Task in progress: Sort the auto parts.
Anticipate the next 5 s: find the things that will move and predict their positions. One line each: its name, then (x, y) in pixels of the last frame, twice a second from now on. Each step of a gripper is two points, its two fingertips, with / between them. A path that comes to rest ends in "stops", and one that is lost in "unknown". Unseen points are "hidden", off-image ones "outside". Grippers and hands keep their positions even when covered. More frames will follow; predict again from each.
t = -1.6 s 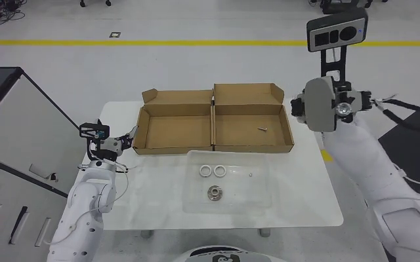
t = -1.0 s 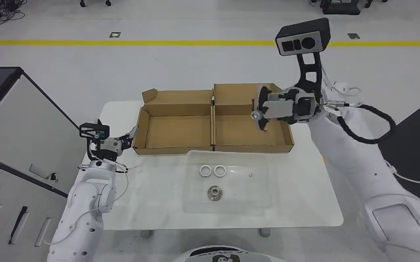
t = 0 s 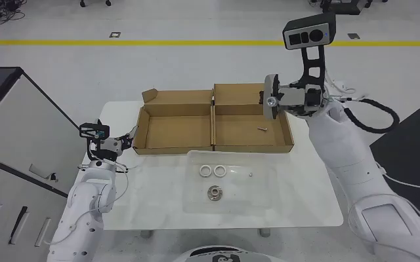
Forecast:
short silver hex bolt: (272, 102) (305, 98) (325, 96) (325, 96) (297, 80) (270, 71) (262, 87) (258, 108) hidden hidden hidden
robot's right gripper: (266, 99)/(265, 99) (296, 97)/(294, 97) (314, 95)/(313, 95) (314, 95)/(313, 95) (292, 79)/(291, 79) (273, 68)/(273, 68) (261, 85)/(261, 85) (261, 108)/(261, 108) (259, 123)/(260, 123) (260, 129)/(261, 129) (257, 135)/(265, 130)

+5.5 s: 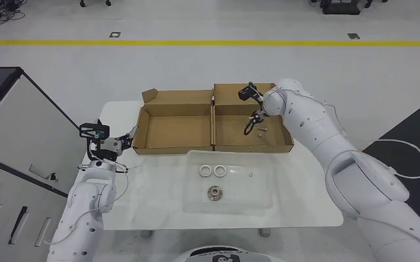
robot's right gripper: (247, 126)/(271, 110) (247, 130)/(269, 105) (245, 162)/(264, 130) (245, 167)/(263, 134) (244, 186)/(255, 147) (250, 195)/(256, 156) (251, 198)/(254, 160) (250, 197)/(254, 160) (250, 197)/(254, 162) (252, 193)/(255, 166) (252, 188)/(255, 170)

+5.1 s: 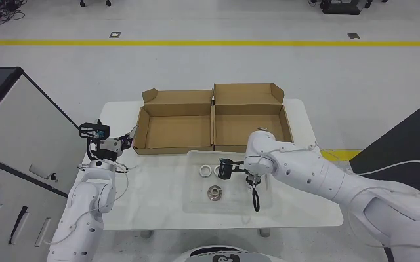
robot's right gripper: (252, 188)/(255, 171) (251, 188)/(254, 171) (249, 188)/(253, 167) (247, 189)/(250, 168) (249, 185)/(252, 167) (250, 184)/(253, 166) (250, 183)/(253, 169) (249, 182)/(252, 168) stops

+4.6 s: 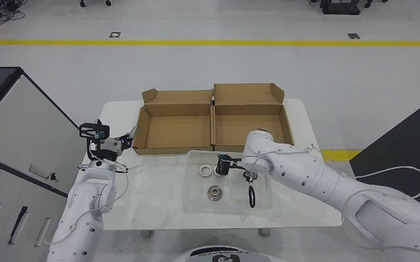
short silver hex bolt: hidden hidden hidden hidden hidden (247, 140) (285, 124) (314, 118) (305, 116) (287, 113) (270, 111)
robot's right gripper: (250, 181)/(252, 168) (251, 177)/(252, 173) (250, 174)/(250, 174) (247, 169)/(247, 169) (243, 165)/(243, 165) (249, 141)/(249, 141) (272, 119)/(272, 119) (310, 122)/(309, 122) (342, 122)/(340, 122) (342, 111)/(341, 112) (268, 115)/(267, 115)

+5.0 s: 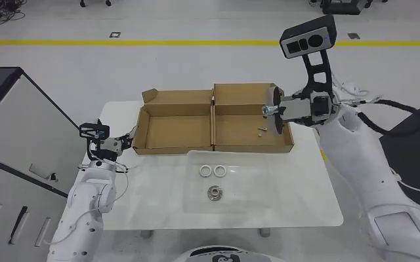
short silver hex bolt: (270, 111) (357, 94) (303, 102) (316, 100) (328, 98) (317, 84) (275, 69) (253, 79) (248, 94) (244, 108) (241, 117)
robot's right gripper: (268, 115)/(267, 115) (350, 101)/(348, 101) (300, 107)/(299, 107) (330, 101)/(328, 102) (330, 103)/(329, 103) (307, 83)/(306, 83) (271, 72)/(271, 72) (251, 84)/(251, 84) (249, 107)/(249, 107) (248, 117)/(249, 116) (247, 118)/(247, 118)

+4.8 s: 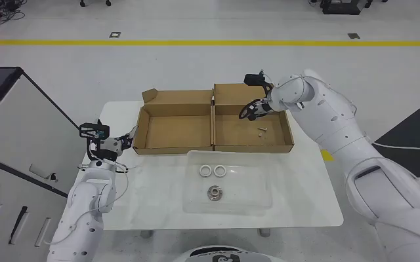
short silver hex bolt: (241, 117) hidden hidden hidden hidden (243, 134) stops
robot's left gripper: (96, 122)/(139, 127) (96, 122)/(139, 127) (96, 122)/(139, 127) (96, 122)/(139, 127) (96, 122)/(139, 127) (96, 122)/(139, 127) (96, 122)/(139, 127) (96, 122)/(139, 127) (96, 122)/(139, 127) (96, 122)/(139, 127) (96, 111)/(141, 124)
robot's right gripper: (247, 116)/(247, 116) (249, 125)/(249, 125) (249, 132)/(250, 132) (251, 134)/(251, 134) (244, 132)/(257, 134) (236, 116)/(259, 121) (242, 104)/(259, 109) (260, 116)/(268, 119) (294, 122)/(286, 127) (308, 121)/(293, 127) (308, 121)/(293, 127)

